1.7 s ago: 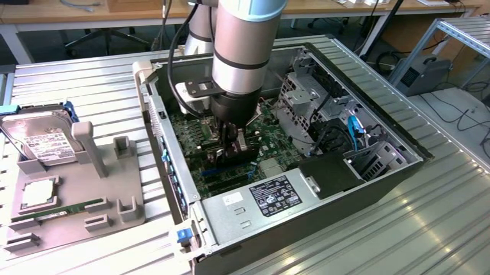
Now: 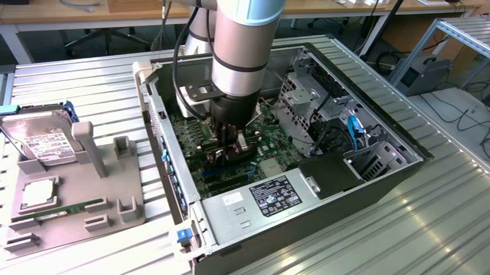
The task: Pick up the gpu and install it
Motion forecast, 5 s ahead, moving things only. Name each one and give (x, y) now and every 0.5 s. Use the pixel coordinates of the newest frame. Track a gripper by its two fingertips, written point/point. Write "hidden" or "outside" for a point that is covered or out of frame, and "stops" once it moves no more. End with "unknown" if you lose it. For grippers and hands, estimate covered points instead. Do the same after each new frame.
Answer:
gripper: (223, 153)/(226, 160) (222, 150)/(227, 162) (222, 146)/(228, 158) (222, 140)/(228, 151) (225, 138)/(230, 147) (234, 141)/(234, 141) (235, 140)/(235, 141) (235, 140)/(235, 141) (229, 142)/(229, 142) (217, 145)/(217, 146) (213, 148)/(213, 149)

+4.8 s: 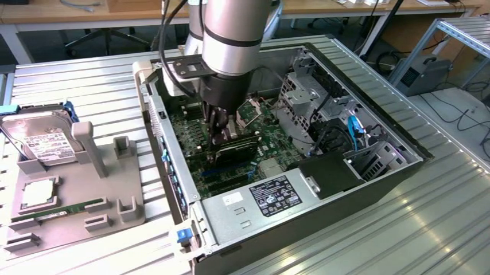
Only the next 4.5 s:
gripper: (214, 147)/(214, 147) (212, 150)/(212, 150) (209, 152)/(209, 152) (208, 153)/(209, 153) (208, 153)/(209, 154) (209, 152)/(209, 152) (213, 150)/(213, 150) (223, 147)/(223, 147) (230, 145)/(230, 145) (232, 142)/(232, 143)

